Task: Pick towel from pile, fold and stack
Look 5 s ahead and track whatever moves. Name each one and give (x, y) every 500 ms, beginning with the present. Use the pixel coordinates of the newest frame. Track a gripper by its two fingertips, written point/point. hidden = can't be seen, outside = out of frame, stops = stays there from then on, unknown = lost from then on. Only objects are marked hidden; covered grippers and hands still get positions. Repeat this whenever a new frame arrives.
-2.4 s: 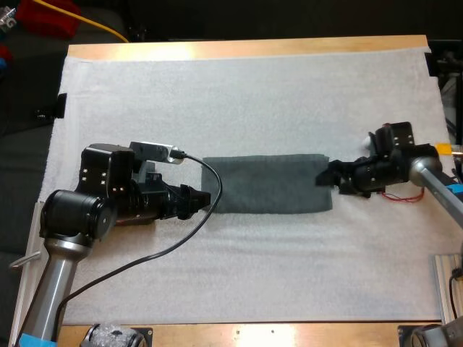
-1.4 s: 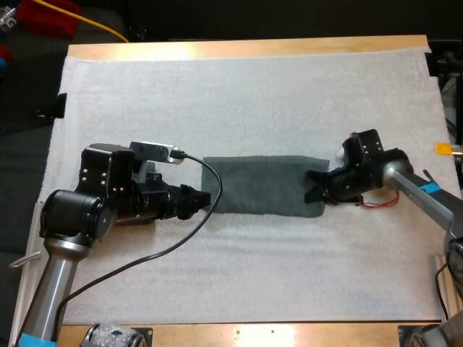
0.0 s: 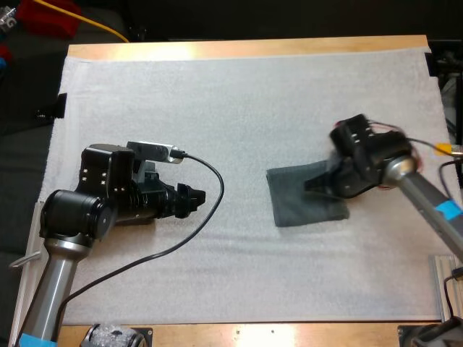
robot's left gripper: (181, 186)/(209, 184) (180, 185)/(208, 184) (180, 185)/(208, 184) (180, 185)/(208, 184) (180, 185)/(208, 184) (180, 185)/(208, 184) (179, 191)/(207, 189) (181, 193)/(208, 191) (195, 187)/(221, 185) (230, 203)/(253, 198) (251, 201)/(273, 189)
robot's right gripper: (325, 191)/(326, 191) (296, 199)/(297, 199) (281, 202)/(292, 200) (266, 208)/(289, 203) (253, 220)/(274, 213) (277, 208)/(302, 194) (287, 194)/(314, 178) (307, 195)/(336, 177) (306, 194)/(336, 176) (300, 191)/(328, 173) (300, 191)/(328, 173)

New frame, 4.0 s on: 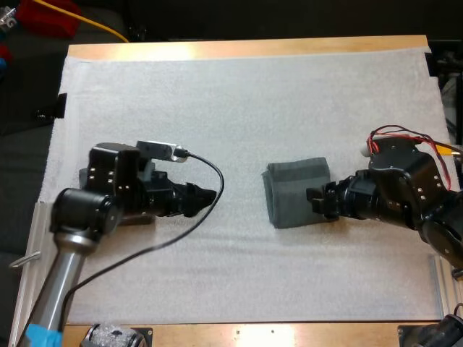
dark gray towel: (300, 193) (300, 193) (300, 193) (300, 193) (301, 193) (301, 193) (304, 192) (276, 189) (191, 176) (137, 182) (121, 183)
robot's left gripper: (195, 187)/(221, 185) (230, 203)/(253, 198) (251, 201)/(273, 189) (253, 205)/(274, 192) (273, 210)/(295, 195) (291, 206)/(315, 190) (307, 206)/(313, 203) (284, 195)/(285, 195) (200, 176)/(202, 176) (137, 178)/(138, 179) (108, 175)/(110, 175)
robot's right gripper: (306, 194)/(336, 176) (300, 191)/(328, 173) (300, 191)/(328, 173) (300, 192)/(329, 174) (298, 194)/(326, 176) (297, 195)/(325, 177) stops

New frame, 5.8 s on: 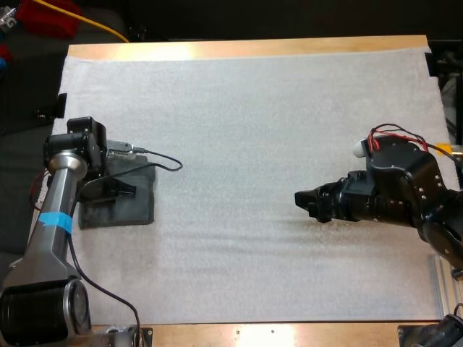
robot's left gripper: (89, 188)/(111, 187) (81, 167)/(116, 162) (111, 166)/(140, 159) (100, 173)/(132, 165) (108, 199)/(139, 192) (94, 156)/(128, 148) (81, 157)/(119, 150) (87, 160)/(124, 155) (78, 174)/(120, 173) (58, 245)/(106, 247) (62, 302)/(109, 307)
robot's right gripper: (295, 198)/(321, 180) (288, 199)/(312, 179) (284, 195)/(307, 173) (284, 195)/(307, 173) (284, 195)/(307, 173) (284, 193)/(308, 172) (340, 150)/(372, 136) (417, 143)/(458, 135) (450, 185)/outside outside outside

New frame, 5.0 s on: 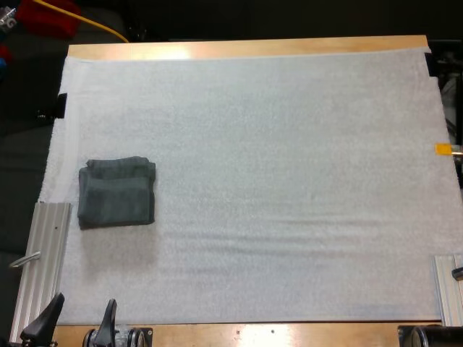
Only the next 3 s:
robot's left gripper: (62, 302)/(109, 307) (76, 307)/(120, 311) (83, 286)/(125, 290) (94, 250)/(134, 253) (99, 248)/(138, 251) stops
robot's right gripper: outside outside outside (443, 252)/outside (426, 244)/outside stops

